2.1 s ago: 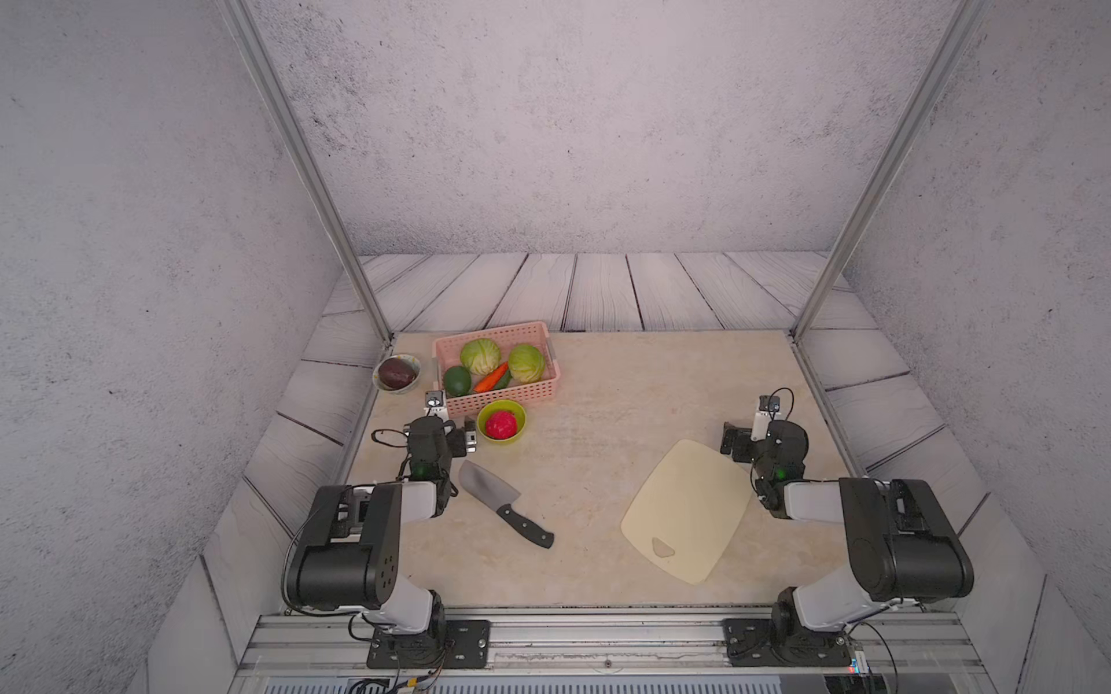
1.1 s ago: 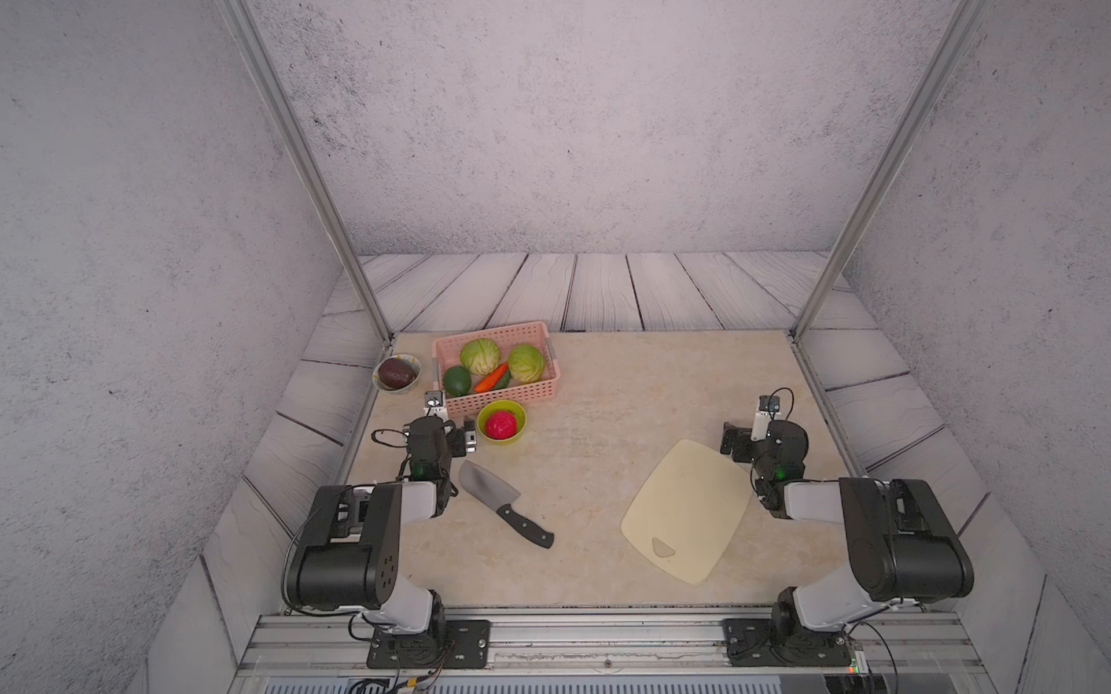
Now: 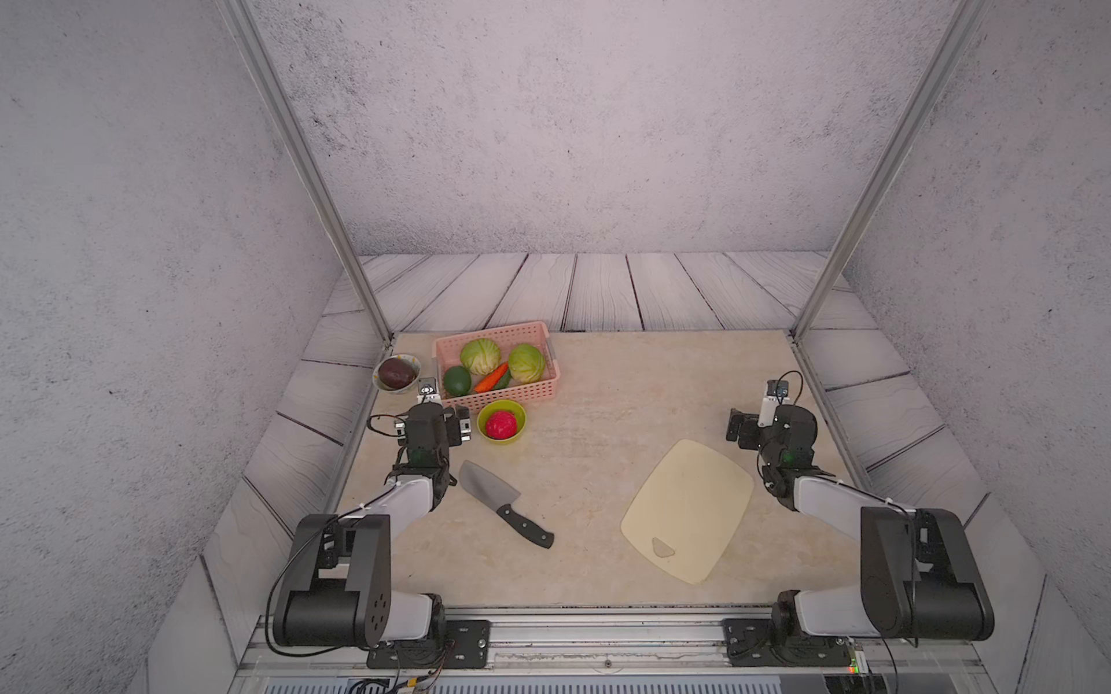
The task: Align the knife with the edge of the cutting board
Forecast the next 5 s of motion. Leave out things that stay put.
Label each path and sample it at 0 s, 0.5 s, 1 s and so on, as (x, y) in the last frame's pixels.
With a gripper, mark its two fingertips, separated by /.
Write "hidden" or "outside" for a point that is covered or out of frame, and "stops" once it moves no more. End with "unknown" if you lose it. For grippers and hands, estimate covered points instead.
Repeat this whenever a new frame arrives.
black-handled kitchen knife: (503, 500) (503, 500) (503, 500) (503, 500) (503, 500) (503, 500) (503, 500) (514, 500) (541, 498) (569, 489) (562, 481)
robot's left gripper: (413, 413)/(457, 408) (374, 393)/(420, 369) (407, 391)/(450, 367) (427, 400)/(467, 375) stops
robot's right gripper: (733, 411)/(778, 415) (752, 390)/(799, 403) (678, 409)/(717, 412) (591, 487)/(622, 471) (528, 520)/(551, 497) (512, 537)/(531, 514) (521, 539)/(534, 521) (531, 537)/(541, 524) (567, 541)/(578, 529) (585, 532)/(598, 523) (570, 522)/(584, 516)

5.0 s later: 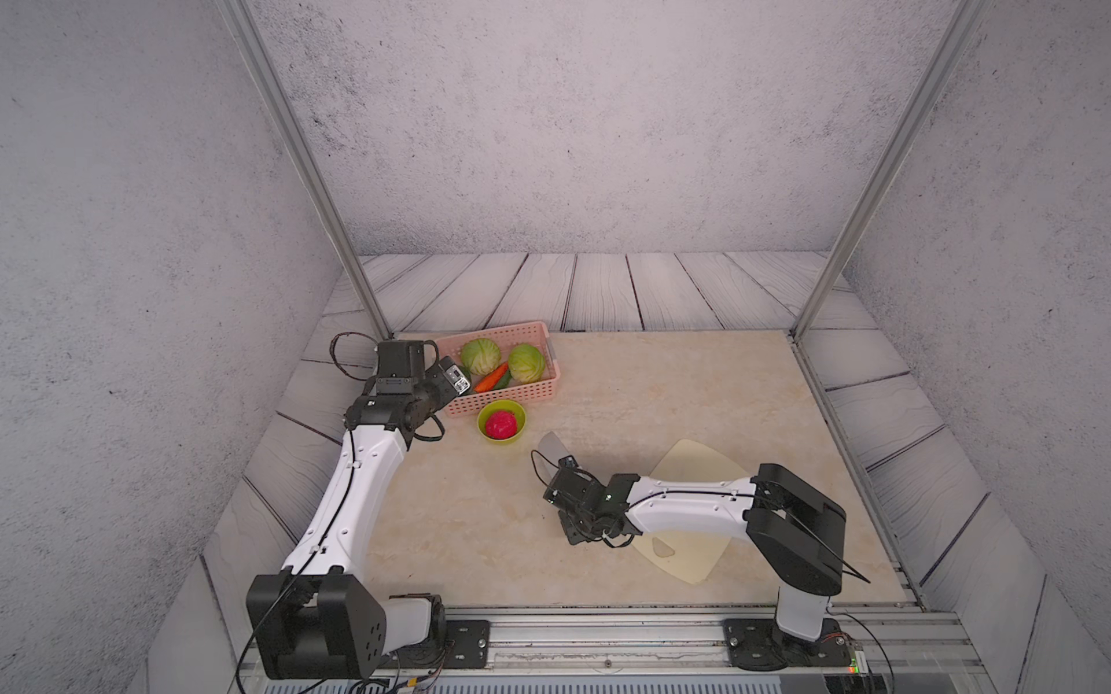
cream cutting board: (687, 508) (687, 508) (687, 508) (687, 508) (681, 504) (670, 495) (658, 484) stops
robot's left gripper: (422, 403)/(459, 374) (426, 401)/(463, 373) (427, 401)/(464, 373) (429, 400)/(465, 373) (429, 400)/(466, 373) (429, 400)/(466, 373) (443, 403)/(478, 378) (489, 408)/(526, 389) (549, 439)/(588, 430) (583, 474)/(623, 468) (587, 486)/(627, 479)
robot's right gripper: (570, 522)/(584, 516) (552, 521)/(575, 511) (596, 534)/(624, 521) (636, 551)/(661, 541) (628, 550)/(651, 543) (597, 512)/(618, 509) (579, 465)/(609, 467) (649, 454)/(685, 464) (688, 474)/(725, 493) (699, 476)/(735, 498) (696, 478)/(731, 501)

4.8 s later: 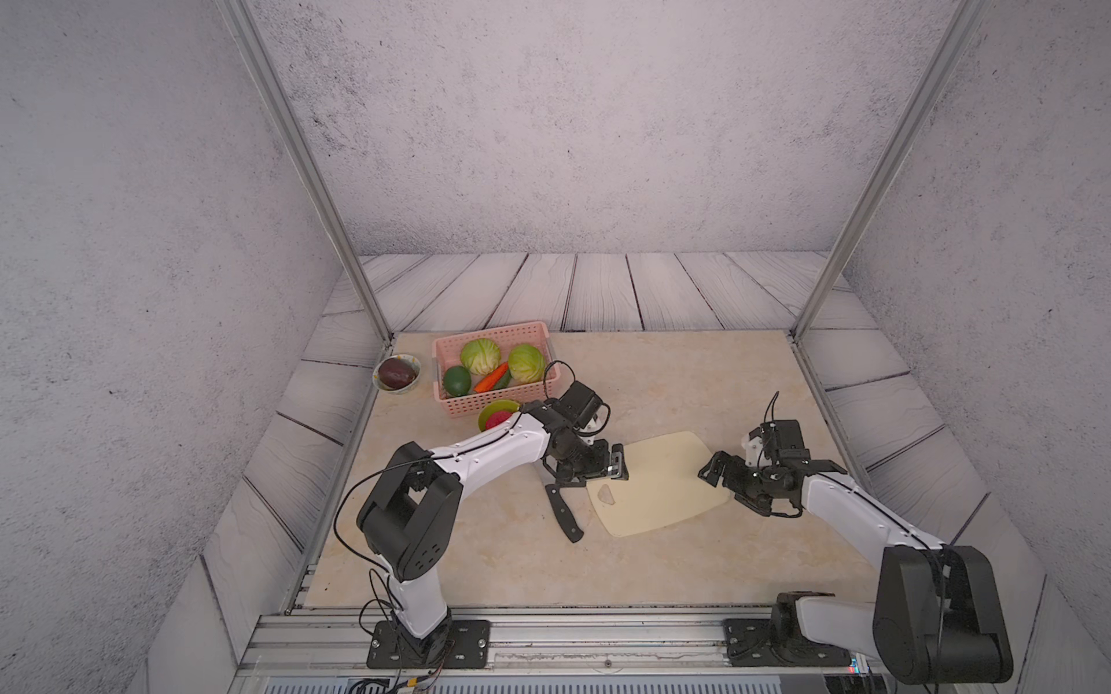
cream cutting board: (660, 482) (658, 482) (658, 484) (654, 484) (648, 484) (641, 484) (634, 484) (632, 484) (631, 484) (626, 485) (620, 486)
robot's left gripper: (587, 484)/(627, 477) (585, 493)/(625, 486) (583, 499)/(623, 491) (582, 500)/(623, 492) (580, 496)/(621, 490) (572, 489)/(613, 485) (542, 465)/(587, 465) (520, 483)/(563, 483) (538, 494)/(567, 492) (542, 497)/(567, 495) (551, 498)/(565, 496)
robot's right gripper: (699, 474)/(734, 496) (695, 481)/(729, 503) (698, 480)/(734, 502) (693, 466)/(729, 487) (682, 476)/(718, 495) (669, 491)/(707, 505) (668, 496)/(706, 510) (663, 509)/(701, 520) stops

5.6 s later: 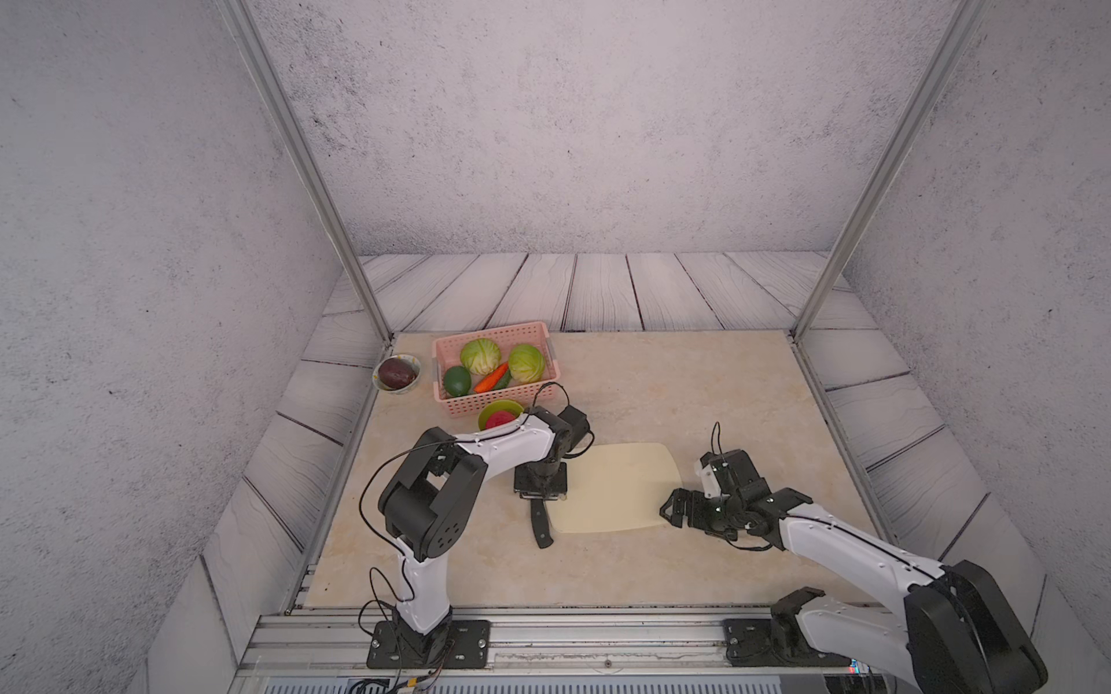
black-handled kitchen knife: (540, 486) (530, 477) (536, 465) (540, 460) (561, 465) (595, 472) (616, 488) (628, 501) (634, 511) stops
robot's left gripper: (530, 497)/(543, 498) (520, 486)/(533, 488) (527, 472)/(541, 475) (530, 465)/(544, 468) (546, 468)/(559, 472) (586, 479)/(599, 484) (606, 495)/(619, 500) (619, 511)/(633, 514) (623, 520)/(637, 524) (625, 523)/(640, 527) (622, 527)/(647, 533)
robot's right gripper: (660, 512)/(698, 523) (654, 499)/(692, 510) (649, 492)/(683, 505) (640, 499)/(675, 511) (656, 496)/(692, 510) (687, 493)/(721, 516) (705, 490)/(739, 516) (706, 496)/(740, 522) (704, 497)/(738, 523) stops

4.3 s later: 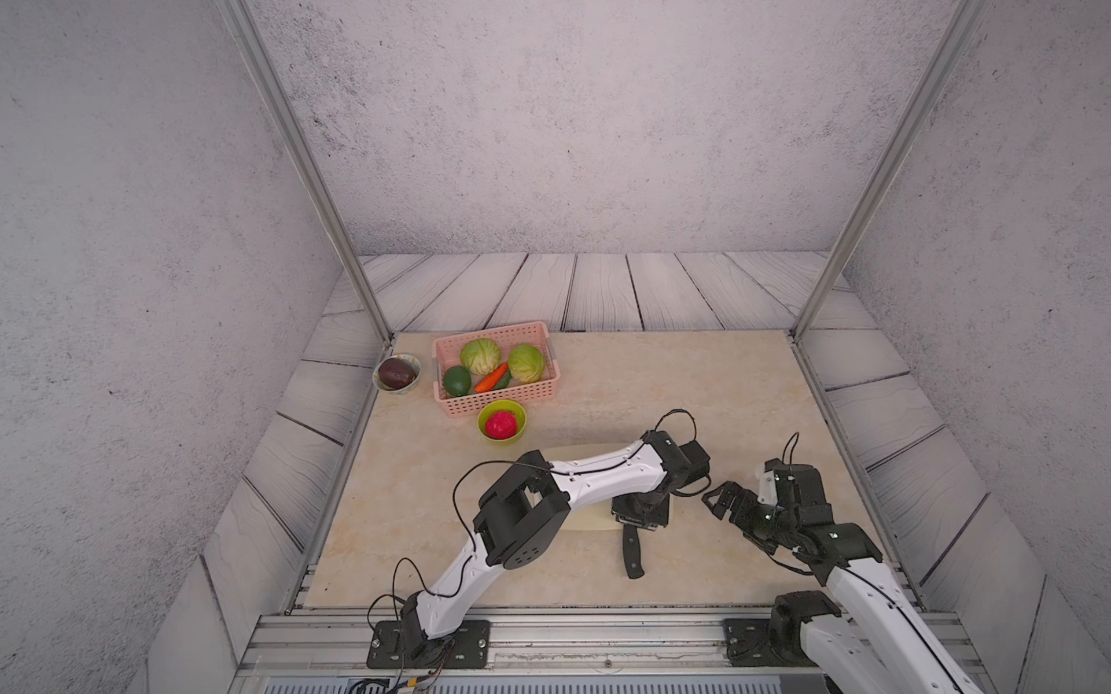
robot's left gripper: (624, 521)/(638, 525) (624, 526)/(643, 530) (621, 512)/(664, 521) (600, 465)/(649, 479) (516, 406)/(564, 405) (479, 414)/(527, 410) (473, 414)/(521, 408) (472, 415)/(520, 409) (475, 421)/(522, 415) stops
robot's right gripper: (704, 497)/(737, 523) (700, 503)/(734, 527) (699, 506)/(734, 530) (696, 504)/(729, 526) (672, 507)/(709, 522) (661, 522)/(702, 533) (628, 536)/(670, 539) (615, 539)/(650, 540) (619, 544)/(649, 545) stops

